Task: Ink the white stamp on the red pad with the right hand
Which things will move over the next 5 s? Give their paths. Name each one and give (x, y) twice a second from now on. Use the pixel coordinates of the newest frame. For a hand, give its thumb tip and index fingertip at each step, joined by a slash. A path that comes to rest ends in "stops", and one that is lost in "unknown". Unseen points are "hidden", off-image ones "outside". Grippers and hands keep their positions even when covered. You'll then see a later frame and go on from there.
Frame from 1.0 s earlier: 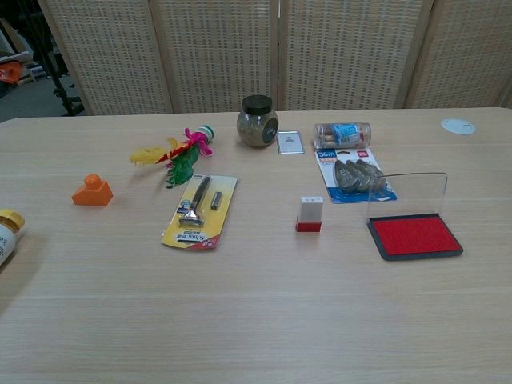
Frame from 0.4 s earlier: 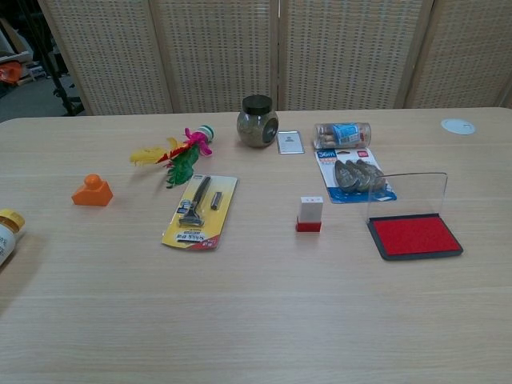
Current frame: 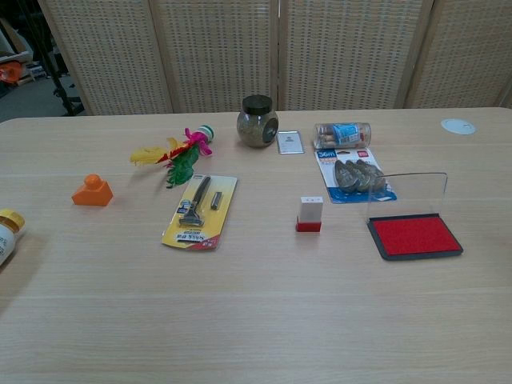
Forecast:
white stamp with red base: (310, 214) (310, 214) (310, 214) (310, 214) (310, 214) (310, 214) (310, 215) (311, 213) (324, 204) (385, 194) (400, 206)
right robot hand: outside (483, 126)/(405, 27) (363, 174)/(318, 125) (333, 196)/(307, 166) (326, 208)/(306, 179) (322, 208)/(310, 189) (322, 209)/(313, 194) (321, 209)/(316, 199) (336, 198)/(329, 188) (401, 188)/(390, 177) (414, 200)/(404, 190)

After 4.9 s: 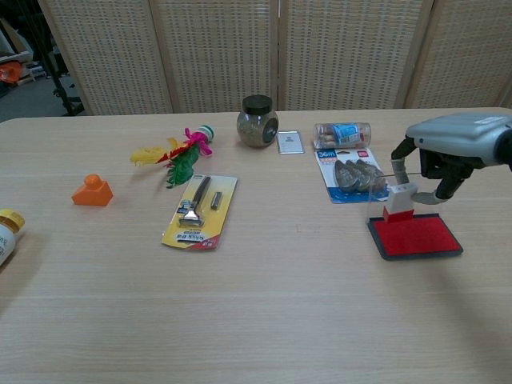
white stamp with red base: (400, 203) (402, 217) (403, 223) (405, 225) (407, 225) (406, 227) (422, 191) (469, 199) (469, 213) (470, 217) (475, 221)
right robot hand: (414, 197)/(404, 187) (415, 211)/(406, 201) (418, 219)/(408, 207) (420, 223)/(410, 210) (421, 225)/(411, 210) (420, 226)/(410, 212) (438, 190)/(428, 176) (484, 198)/(476, 185) (483, 211)/(475, 199) (485, 215)/(476, 203) (492, 218)/(482, 206)

